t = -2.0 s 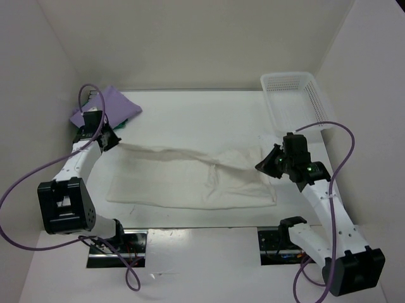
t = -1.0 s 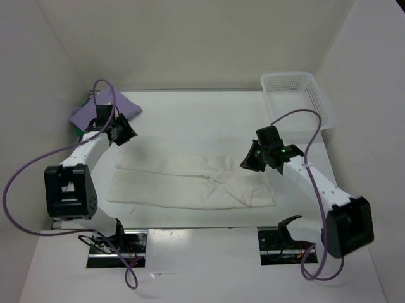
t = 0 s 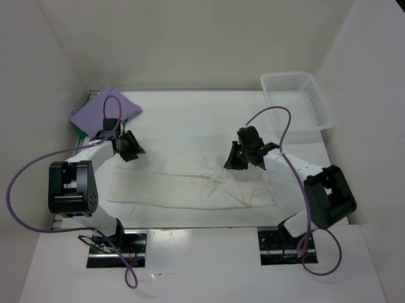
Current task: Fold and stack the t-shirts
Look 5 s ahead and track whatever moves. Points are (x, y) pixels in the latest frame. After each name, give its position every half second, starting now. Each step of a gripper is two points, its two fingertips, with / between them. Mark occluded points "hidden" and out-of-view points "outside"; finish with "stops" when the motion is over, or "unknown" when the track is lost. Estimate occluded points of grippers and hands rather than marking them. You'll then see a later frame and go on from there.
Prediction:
robot's left gripper: (138, 156)/(144, 152) (139, 156)/(145, 152) (140, 157)/(146, 152) (140, 157)/(146, 152) (135, 156)/(141, 152) (117, 164)/(121, 159) (119, 167)/(123, 163) (117, 167)/(121, 164) (119, 167)/(121, 165) (119, 164)/(119, 164) (116, 163)/(116, 163)
robot's right gripper: (225, 167)/(226, 167) (223, 174)/(228, 175) (225, 172)/(231, 174) (225, 173)/(225, 173) (214, 190)/(216, 190) (219, 189)/(219, 189) (221, 184)/(222, 184) (223, 180)/(225, 181) stops

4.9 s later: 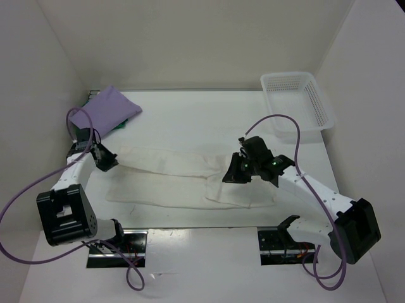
white t-shirt: (192, 179) (192, 179) (192, 179) (191, 178) (186, 175) (176, 160) (175, 158) (169, 152) (164, 145) stops
robot's left gripper: (116, 163)/(116, 163) (118, 174)/(121, 172) (137, 149)/(141, 146) (124, 158)/(127, 154) (122, 139)/(126, 135) (125, 136)/(130, 131) (152, 125)/(157, 121) (156, 132)/(162, 129) (153, 130)/(159, 127) (143, 129)/(144, 128) (130, 140)/(134, 138)
robot's right gripper: (224, 180)/(225, 180) (236, 169)/(238, 170) (237, 167)/(237, 167) (242, 168)/(242, 168) (226, 158)/(226, 158) (201, 111)/(201, 111) (221, 108)/(221, 108) (228, 151)/(228, 151) (205, 110)/(205, 110) (187, 129)/(187, 129) (154, 196)/(163, 196)

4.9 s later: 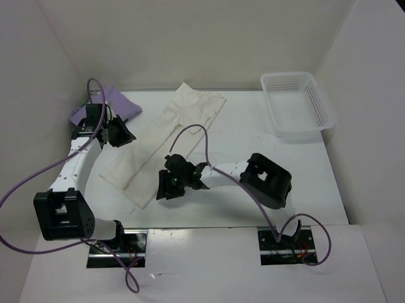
white t-shirt: (163, 144) (163, 144) (190, 150) (191, 150) (191, 150) (192, 151) (193, 158) (193, 150) (193, 141) (192, 137) (192, 137)
robot's left gripper: (132, 140)/(135, 138) (131, 144)/(135, 141) (160, 170)/(167, 168) (151, 196)/(159, 192) (150, 206)/(158, 200) (159, 204)/(160, 204) (163, 215)/(163, 215) (167, 187)/(167, 187) (169, 146)/(169, 146) (165, 138)/(169, 136) (175, 138)/(178, 136)
robot's right gripper: (157, 197)/(166, 197) (149, 194)/(149, 194) (213, 192)/(215, 193) (218, 203)/(225, 206) (217, 203)/(223, 206) (217, 206)/(218, 206) (216, 213)/(216, 213) (231, 191)/(231, 191) (226, 151)/(226, 151) (220, 137)/(220, 137) (219, 127)/(219, 127)

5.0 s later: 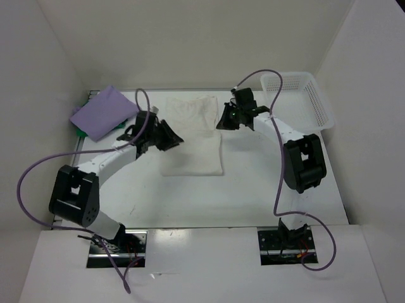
white t-shirt: (192, 137) (192, 137) (192, 137) (192, 137) (192, 137) (195, 144) (199, 149) (199, 144) (200, 139) (199, 140) (196, 143)
robot's left gripper: (179, 143)/(182, 140) (172, 173)/(178, 169) (161, 175)/(169, 169) (163, 175)/(169, 171) (163, 174)/(166, 172) (164, 178)/(164, 178) (164, 141)/(164, 141) (175, 120)/(175, 120) (166, 108)/(175, 101) (184, 151)/(192, 146) (168, 153)/(181, 145)
robot's right gripper: (216, 128)/(216, 128) (201, 148)/(201, 148) (215, 166)/(215, 166) (218, 165)/(223, 167) (219, 172)/(224, 175) (222, 182)/(222, 182) (235, 143)/(235, 143) (232, 124)/(232, 124) (230, 114)/(231, 114) (210, 156)/(210, 156) (208, 139)/(208, 139)

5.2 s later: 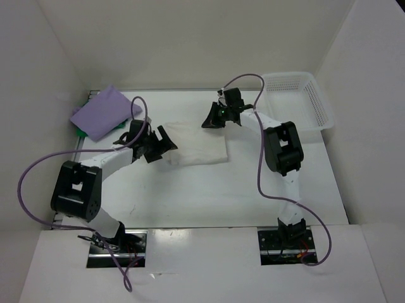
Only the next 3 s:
white t-shirt: (196, 144) (204, 143) (213, 141) (194, 96) (111, 114) (106, 112) (106, 112)
robot's left gripper: (163, 156)/(176, 148) (166, 151)/(179, 142) (187, 143)/(193, 140) (193, 91)/(193, 91) (84, 120)/(90, 102) (116, 146)/(127, 131) (152, 160)/(164, 150)
robot's right gripper: (203, 127)/(203, 127) (200, 124)/(207, 127) (237, 111)/(244, 115) (245, 139)/(252, 144) (243, 141)/(250, 146) (234, 152)/(246, 160) (227, 156)/(240, 163)

